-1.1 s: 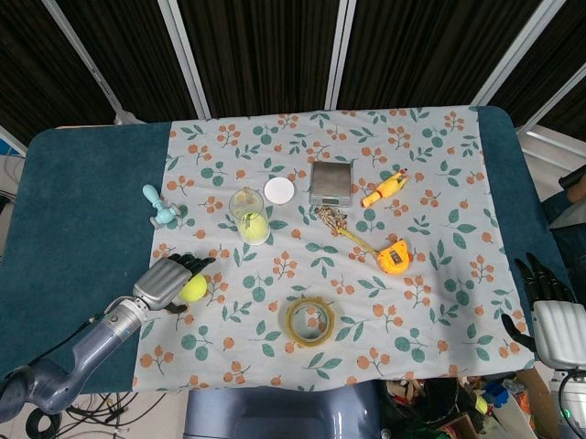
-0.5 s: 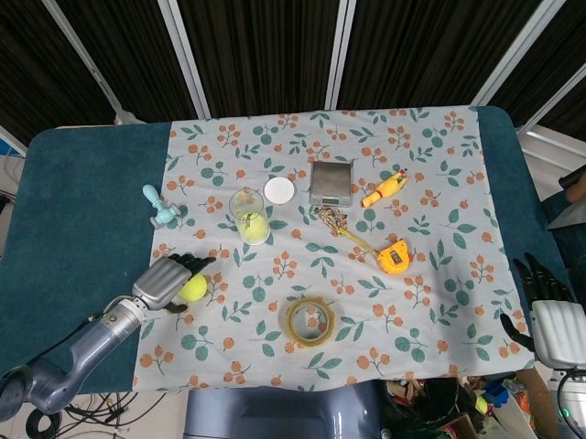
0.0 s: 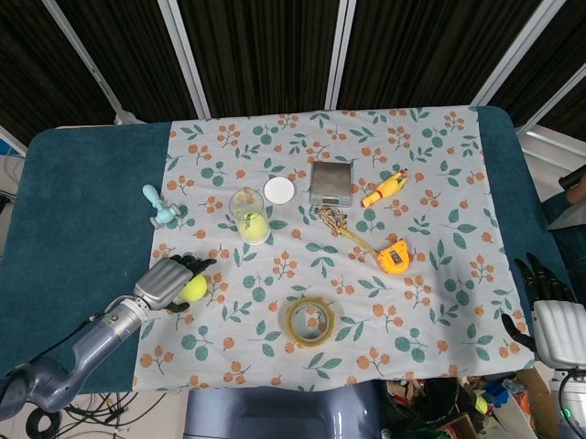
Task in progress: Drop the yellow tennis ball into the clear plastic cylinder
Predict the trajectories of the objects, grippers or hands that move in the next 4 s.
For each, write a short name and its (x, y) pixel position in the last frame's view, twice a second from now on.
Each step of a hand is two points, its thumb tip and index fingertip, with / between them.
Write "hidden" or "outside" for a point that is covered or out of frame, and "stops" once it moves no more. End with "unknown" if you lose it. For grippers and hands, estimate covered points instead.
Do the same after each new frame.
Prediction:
yellow tennis ball: (192, 287) (192, 287) (193, 265) (206, 224) (236, 199) (249, 203) (247, 211) stops
left robot hand: (189, 305)/(216, 261) (190, 303)/(211, 268) (196, 282)/(210, 249) (212, 243)/(223, 209) (240, 218)/(252, 186) (254, 221)/(269, 177) (249, 220)/(268, 157) (202, 225)/(214, 160) (142, 245)/(145, 183)

